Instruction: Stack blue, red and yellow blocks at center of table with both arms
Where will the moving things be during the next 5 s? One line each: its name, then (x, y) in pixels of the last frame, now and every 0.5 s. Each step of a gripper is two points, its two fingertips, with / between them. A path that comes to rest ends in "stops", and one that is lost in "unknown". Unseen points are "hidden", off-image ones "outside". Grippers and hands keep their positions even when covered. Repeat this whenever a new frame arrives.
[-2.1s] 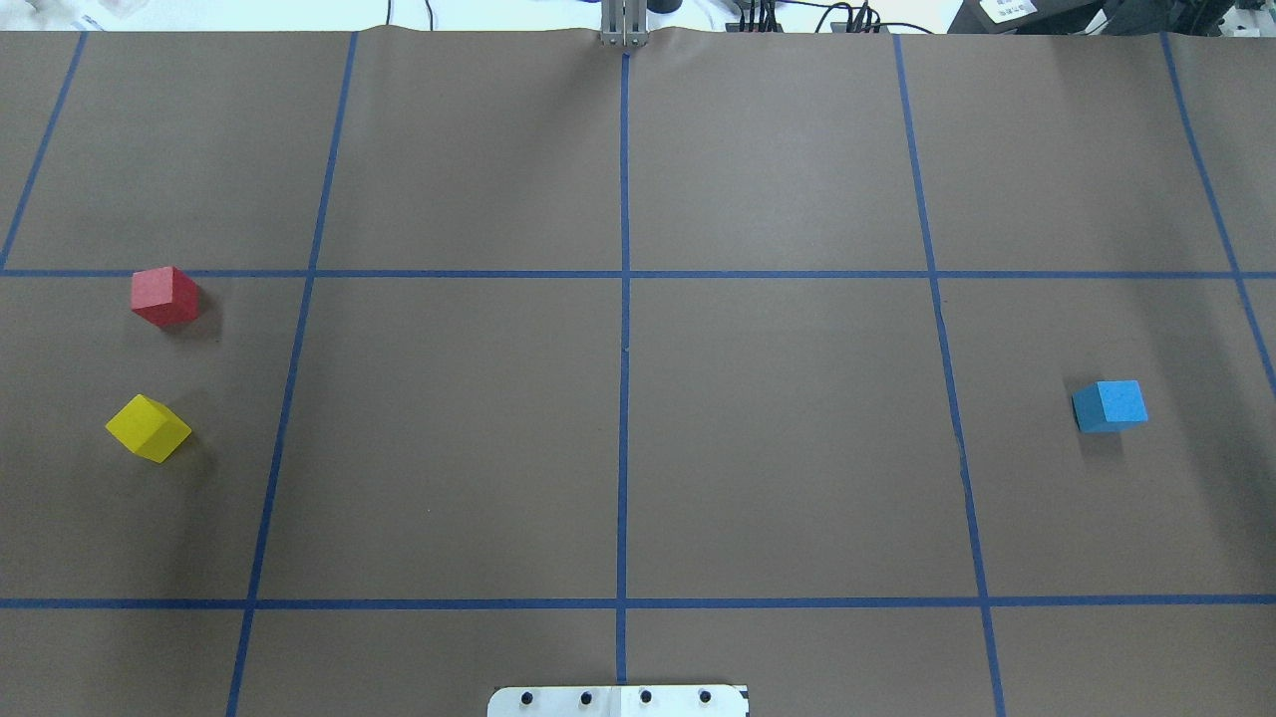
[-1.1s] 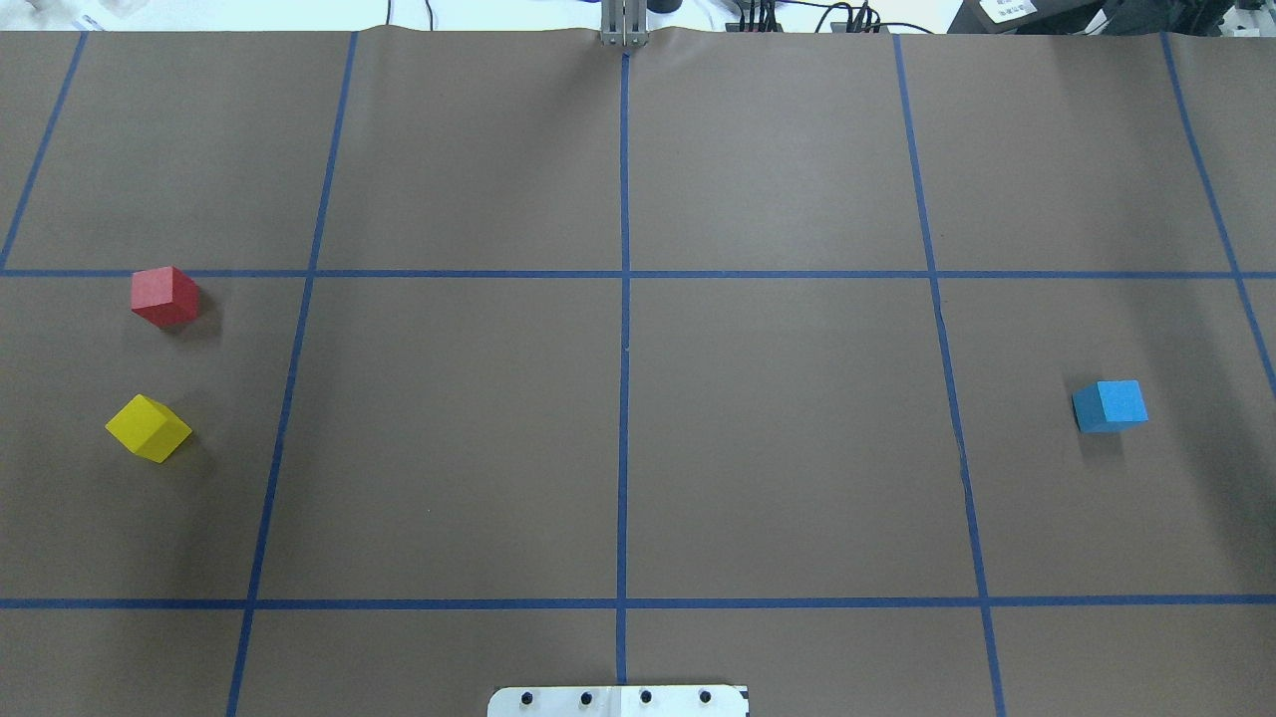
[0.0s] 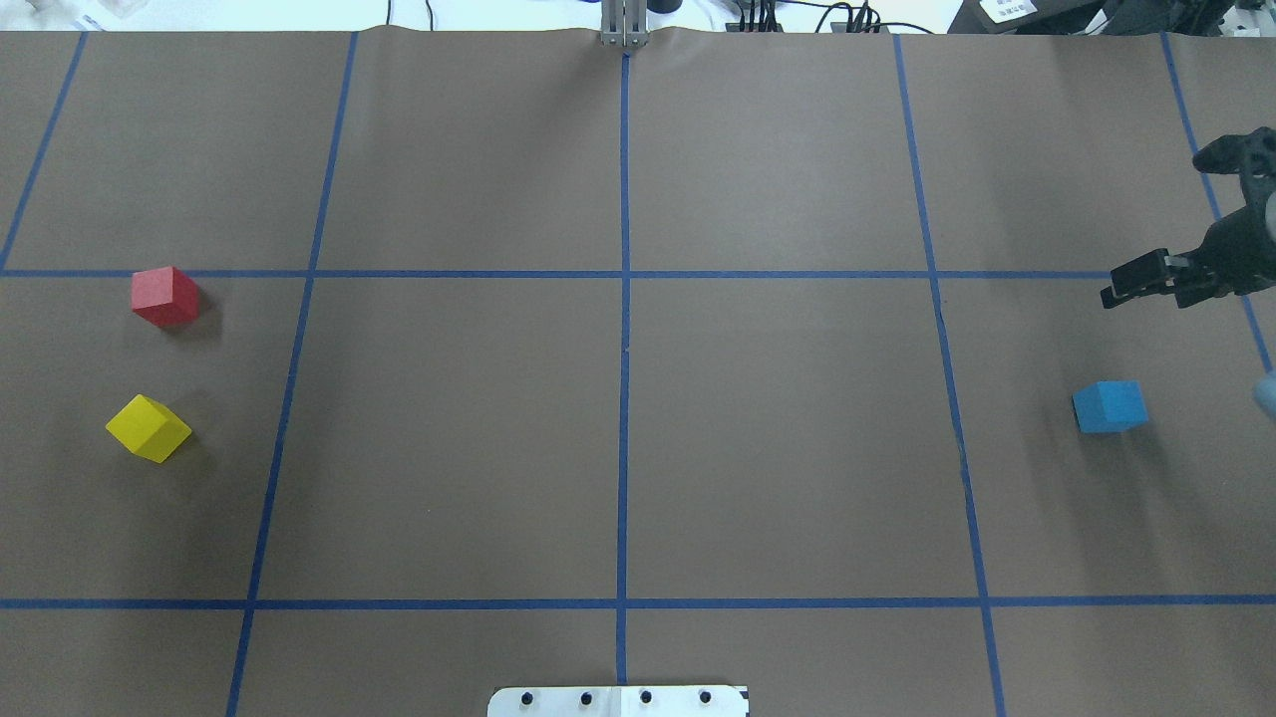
blue block: (1109, 406) (1109, 406) (1109, 406) (1108, 406) (1105, 391) hidden hidden (636, 303) (633, 315) (630, 327) (628, 335)
robot's right gripper: (1118, 296)/(1189, 296) (1088, 363)/(1161, 362) (1079, 405)/(1151, 400) (1084, 425)/(1152, 419) (1083, 400)/(1125, 399) (946, 270)/(992, 269) (722, 240)/(765, 234) (632, 304)/(674, 301) (607, 327)/(648, 326) (609, 338)/(650, 338) (588, 322)/(657, 326)

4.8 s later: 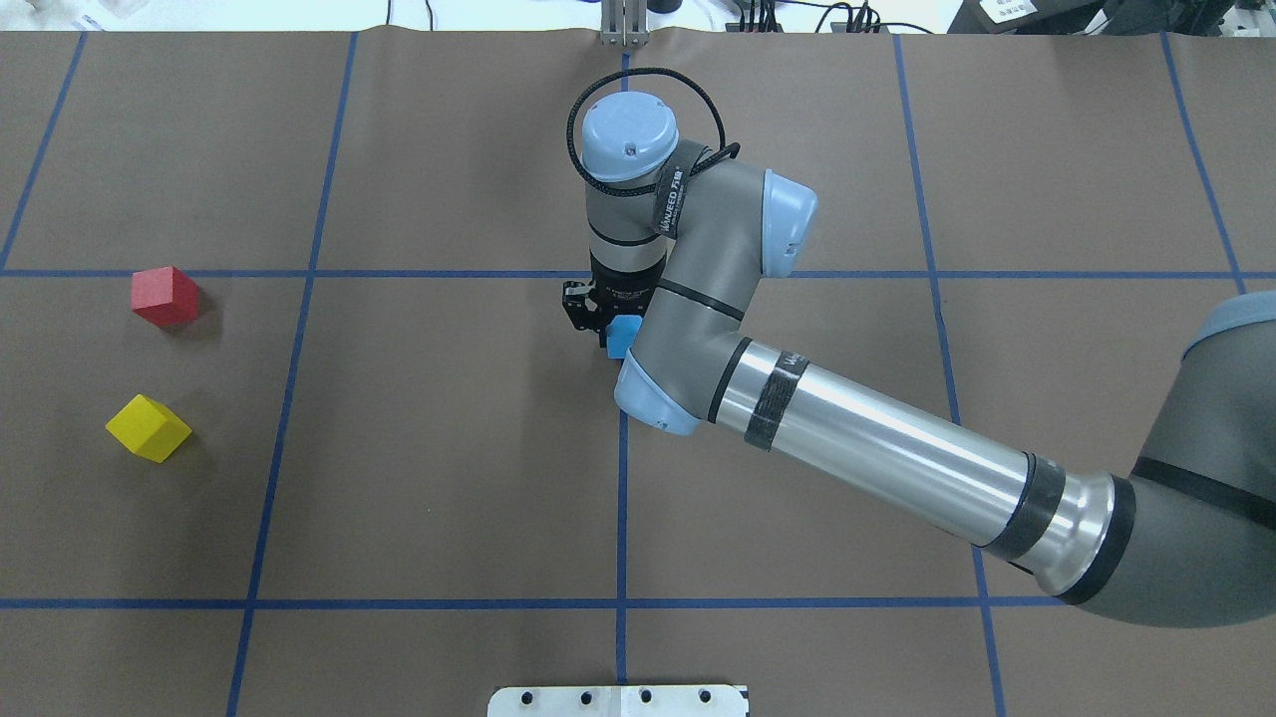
red block: (165, 297) (165, 297) (165, 297) (165, 297) (165, 297) (165, 297) (178, 282) (213, 242) (313, 195) (548, 238) (591, 275)
robot's left gripper: outside outside (10, 222)/(98, 223) (93, 260)/(170, 258) (103, 272)/(178, 268) (129, 298)/(203, 297) (152, 305)/(198, 305) (196, 250)/(243, 249) (357, 190)/(406, 191) (537, 251)/(585, 255) (590, 295)/(634, 303)
robot's right gripper: (596, 333)/(654, 335) (596, 256)/(673, 266) (698, 177)/(777, 187) (752, 183)/(829, 188) (754, 187)/(831, 192) (756, 191)/(832, 195) (756, 193)/(832, 197) (759, 186)/(835, 191) (779, 171)/(856, 177) (796, 167)/(874, 174) (844, 162)/(923, 171)

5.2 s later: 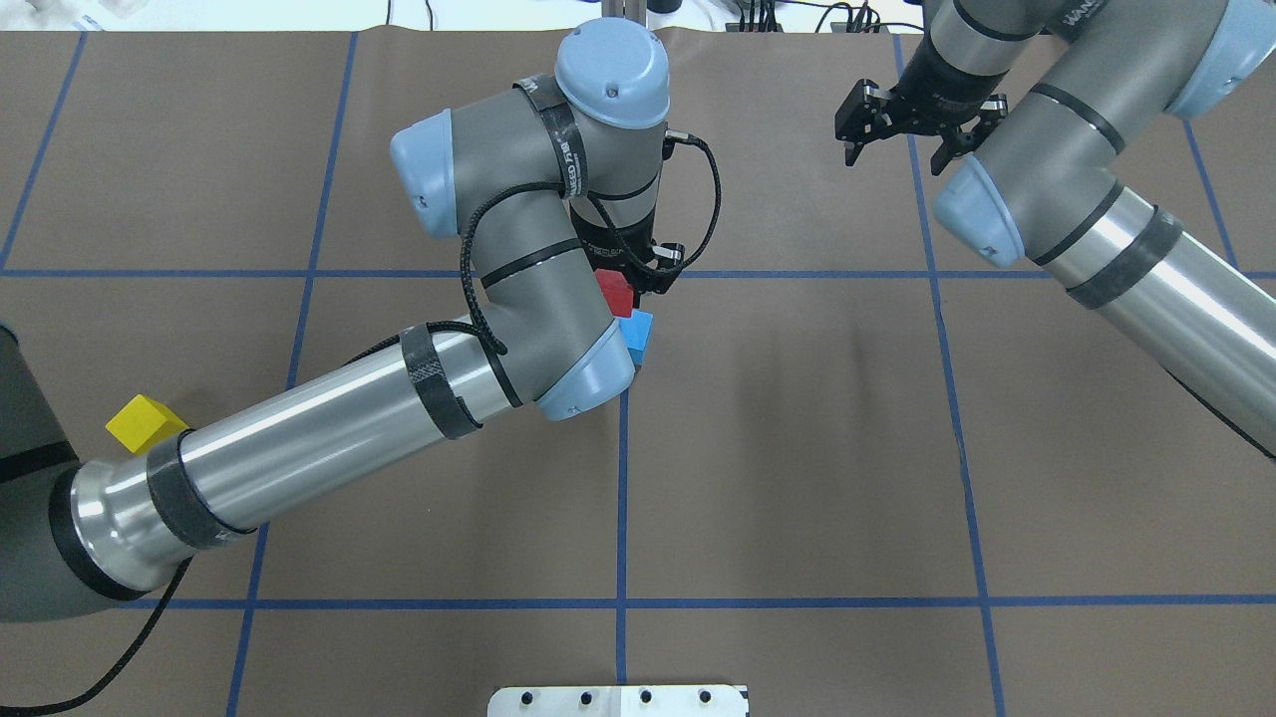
red block: (612, 293) (622, 316) stops
robot's left gripper: (595, 307)/(638, 316) (604, 321)/(645, 331) (607, 321)/(651, 331) (584, 293)/(658, 309) (399, 215)/(482, 229) (145, 276)/(227, 300) (97, 337)/(174, 362) (123, 371)/(198, 397) (124, 381)/(194, 408) (120, 391)/(189, 420) (123, 402)/(191, 431)
robot's right gripper: (873, 165)/(951, 173) (897, 172)/(976, 179) (902, 172)/(981, 179) (910, 162)/(990, 169) (921, 150)/(1000, 159) (938, 170)/(1016, 176) (954, 185)/(1031, 190) (958, 191)/(1035, 195) stops

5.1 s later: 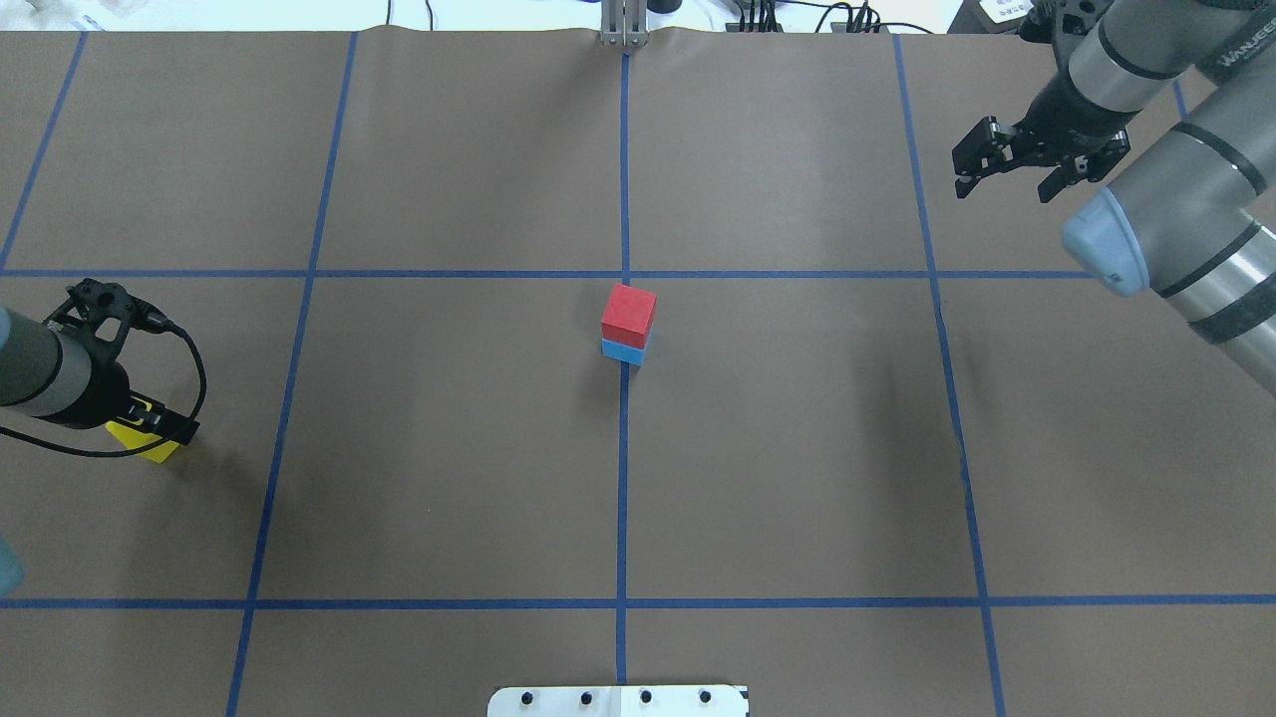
yellow block: (148, 428) (162, 431) (176, 435) (258, 399) (435, 330) (560, 291) (605, 286) (618, 294) stops
robot's left gripper: (123, 405)/(190, 434) (131, 416)/(192, 442) (155, 424)/(194, 442) (257, 381)/(301, 398) (436, 312)/(488, 322) (562, 281)/(612, 290) (593, 278)/(640, 287) (612, 288)/(658, 298) stops
robot's right gripper: (961, 194)/(1038, 198) (962, 194)/(1038, 198) (960, 194)/(1037, 198) (959, 193)/(1036, 197) (963, 192)/(1039, 196) (999, 186)/(1076, 188) (1008, 184)/(1085, 186) stops

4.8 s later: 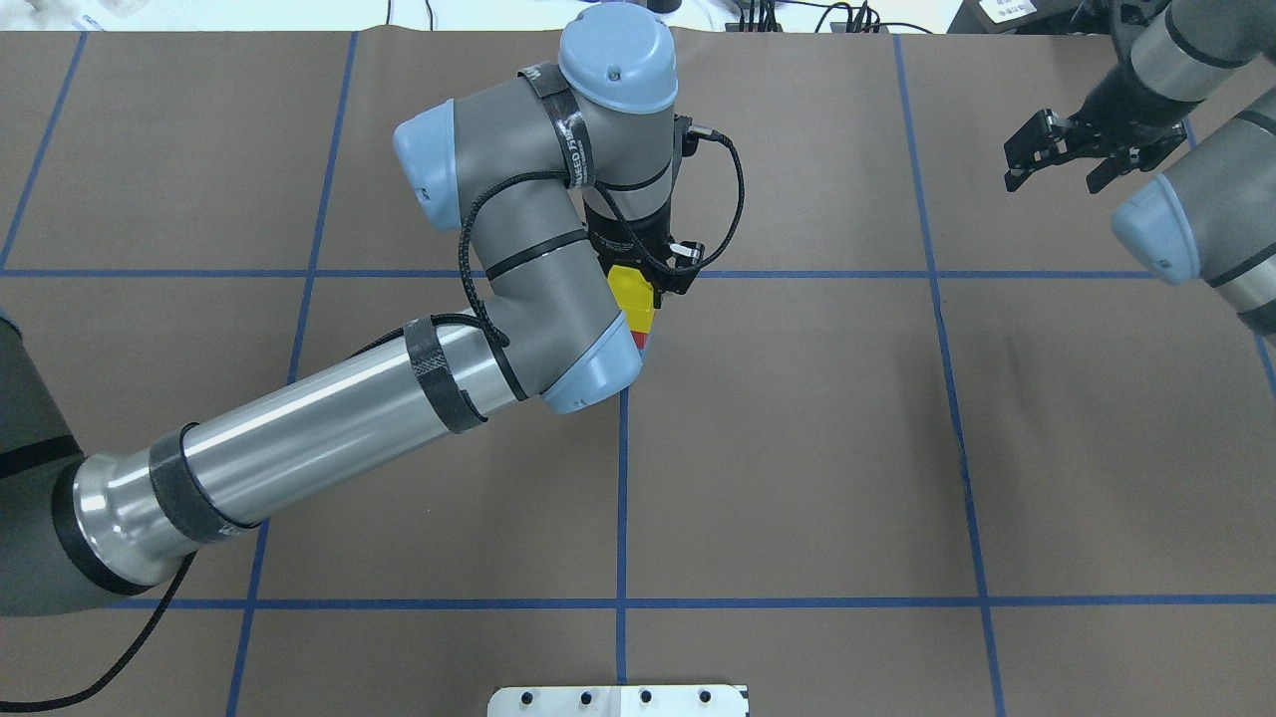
robot's left gripper: (611, 293)/(656, 303) (608, 286)/(654, 296) (605, 284)/(650, 293) (599, 276)/(677, 288) (575, 231)/(655, 239) (299, 103)/(383, 115) outside outside outside outside outside
robot's right gripper: (1012, 187)/(1088, 189) (1012, 188)/(1089, 190) (1012, 188)/(1089, 190) (1015, 188)/(1092, 189) (1025, 180)/(1103, 181) (1128, 174)/(1204, 168) outside outside outside outside outside

